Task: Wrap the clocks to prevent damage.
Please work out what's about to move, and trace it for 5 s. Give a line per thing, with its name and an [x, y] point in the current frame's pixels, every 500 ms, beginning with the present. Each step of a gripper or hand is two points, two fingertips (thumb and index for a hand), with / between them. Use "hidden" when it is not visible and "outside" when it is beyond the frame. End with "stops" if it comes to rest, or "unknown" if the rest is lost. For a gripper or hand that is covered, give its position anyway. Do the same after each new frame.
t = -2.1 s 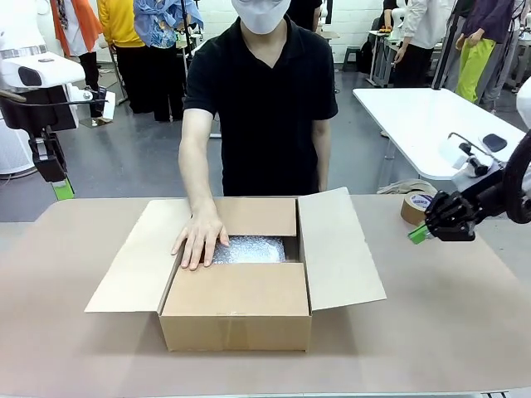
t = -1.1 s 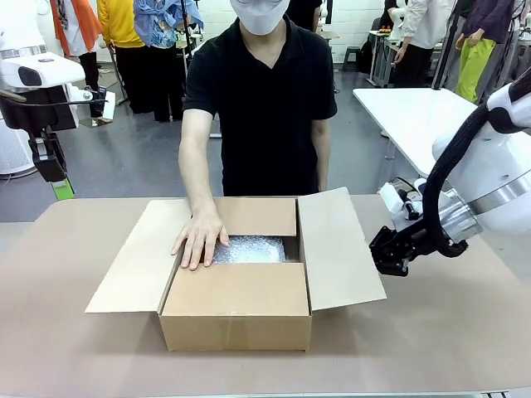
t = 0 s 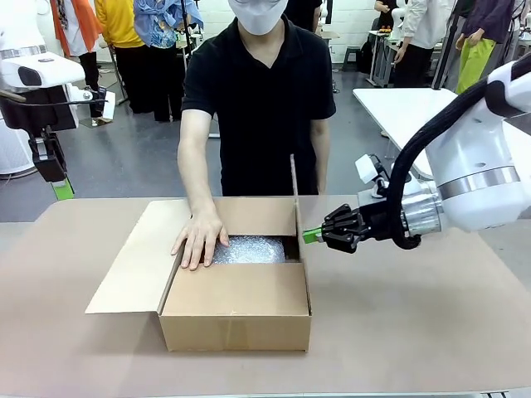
hand on the left: [227, 245]/[207, 265] [227, 245]/[207, 265] [227, 245]/[207, 265] [227, 245]/[207, 266] [227, 242]/[207, 263] [228, 191]/[217, 206] outside outside outside outside outside
robot's left gripper: [66, 198]/[66, 198] [66, 198]/[66, 198] [66, 198]/[66, 198] [66, 198]/[66, 198] [66, 198]/[66, 198] [66, 198]/[66, 198] [66, 198]/[66, 198] [66, 198]/[66, 198] [65, 196]/[65, 196] [63, 208]/[63, 208] [63, 212]/[63, 212]
robot's right gripper: [304, 239]/[303, 239] [294, 241]/[294, 241] [291, 239]/[291, 239] [286, 240]/[286, 240] stops

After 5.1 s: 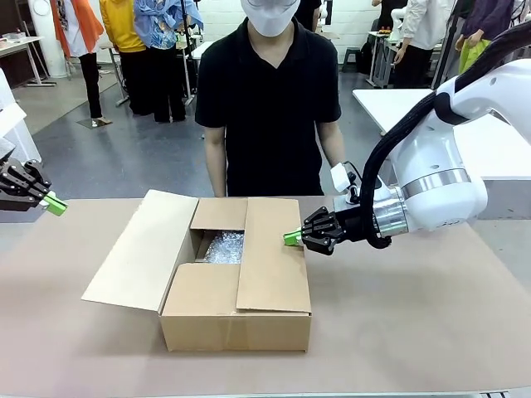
brown cardboard box: [224, 272] [224, 272] [224, 272] [224, 272] [224, 271] [226, 269] [231, 269] [237, 274] stops
roll of brown packing tape: hidden hidden hidden [304, 174] [293, 160] [294, 157] [281, 164] [279, 165] [277, 164] [266, 160] [253, 157]
hand on the left: outside outside outside outside outside outside outside outside [230, 169]/[231, 176] [241, 154]/[243, 158] [243, 139]/[246, 140]
hand on the right: outside [402, 190]/[411, 200] [404, 191]/[416, 198] [301, 153]/[308, 167] [297, 139]/[301, 152] [298, 136]/[299, 148] [285, 142]/[268, 150] [281, 143]/[267, 152] [276, 141]/[265, 153] [267, 142]/[261, 152] [257, 137]/[256, 148]
robot's left gripper: [63, 212]/[63, 212] [68, 227]/[68, 227] [92, 248]/[92, 248] [127, 247]/[127, 247] [146, 236]/[146, 236] [154, 229]/[155, 229] [182, 240]/[182, 240] [191, 243]/[191, 243] stops

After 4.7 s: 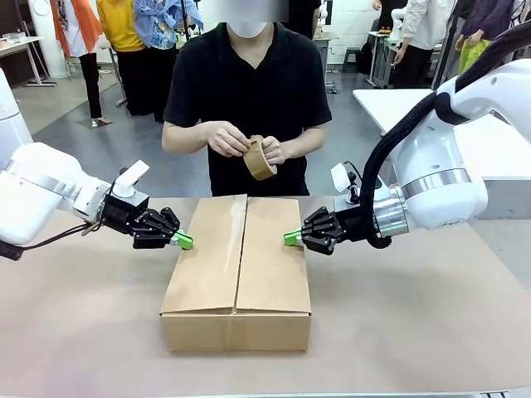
roll of brown packing tape: [260, 158] [248, 155] [246, 169] [250, 196] [240, 199] [238, 207] [238, 211] [238, 210] [236, 187] [247, 176] [247, 184]
hand on the left: [248, 144]/[251, 146] [239, 136]/[242, 136] [233, 153]/[236, 158] [227, 194]/[229, 201] [231, 274]/[232, 290] [233, 308]/[233, 326] [240, 307]/[241, 323] [265, 298]/[248, 329] stops
hand on the right: [263, 143]/[260, 152] [253, 133]/[254, 146] [248, 143]/[252, 156] [247, 174]/[256, 182] [240, 182]/[229, 187] [239, 194]/[223, 195] [240, 199]/[223, 199] [238, 177]/[246, 196] [234, 163]/[224, 175] [248, 153]/[252, 165] [248, 170]/[243, 173]

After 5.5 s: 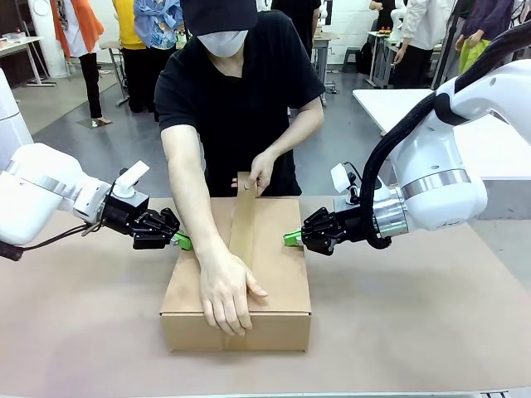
roll of brown packing tape: [247, 192] [247, 197] [251, 195] [256, 187] hidden hidden hidden hidden [421, 206] stops
hand on the left: [266, 295]/[250, 328] [268, 287]/[247, 320] [266, 246]/[251, 274] [261, 192]/[261, 208] [257, 184]/[261, 192] outside outside outside outside outside [193, 200]/[186, 233]
hand on the right: [247, 187]/[233, 181] [250, 192]/[233, 187] [251, 188]/[238, 184] [288, 181]/[287, 181] [380, 193]/[387, 199] outside outside outside outside outside [296, 195]/[306, 240]
robot's left gripper: [192, 246]/[192, 246] [192, 246]/[192, 246] [192, 246]/[192, 246] [192, 246]/[192, 246] [192, 246]/[192, 246] [192, 246]/[192, 246] [192, 246]/[192, 246] [188, 241]/[188, 241] [143, 193]/[143, 193] [107, 175]/[107, 175] [111, 178]/[111, 178]
robot's right gripper: [285, 241]/[285, 242] [285, 241]/[285, 242] [285, 241]/[285, 242] [285, 241]/[285, 242] [285, 241]/[285, 242] [285, 241]/[285, 242] [285, 241]/[285, 242] [286, 233]/[286, 233] [326, 186]/[326, 186] [360, 184]/[360, 184] [358, 178]/[358, 179]

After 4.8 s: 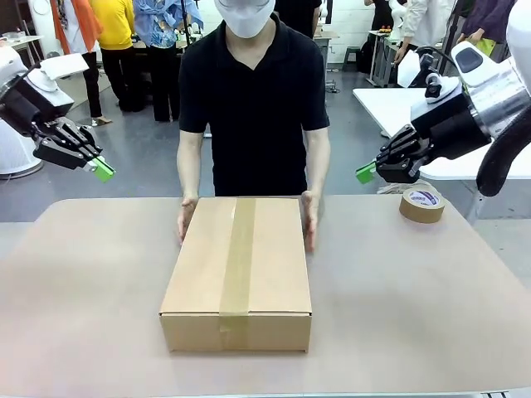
brown cardboard box: [237, 275] [240, 251] [266, 198] [329, 157] [392, 124] [427, 125] [454, 127] stops
hand on the left: [186, 206]/[180, 243] [201, 180]/[192, 208] [223, 146]/[214, 168] [275, 125]/[279, 144] [342, 114]/[361, 127] [386, 122]/[404, 133] [425, 128]/[441, 137] [434, 127]/[450, 138] stops
hand on the right: [304, 198]/[311, 250] [290, 180]/[303, 213] [296, 147]/[309, 169] [322, 120]/[334, 135] [354, 98]/[366, 108] [385, 102]/[394, 112] [411, 106]/[418, 114] stops
robot's left gripper: [110, 178]/[110, 178] [111, 178]/[111, 177] [110, 177]/[111, 177] [111, 177]/[111, 177] [105, 180]/[114, 174] [97, 182]/[114, 172] [91, 180]/[115, 165] [92, 176]/[117, 160] [67, 179]/[86, 159] [54, 181]/[71, 160] [55, 182]/[71, 161]
robot's right gripper: [359, 180]/[359, 180] [358, 178]/[358, 178] [358, 178]/[358, 178] [358, 177]/[358, 178] [359, 173]/[357, 181] [363, 170]/[359, 194] [365, 173]/[363, 199] [367, 172]/[367, 200] [396, 159]/[411, 190] [425, 167]/[441, 194] [425, 169]/[442, 196]

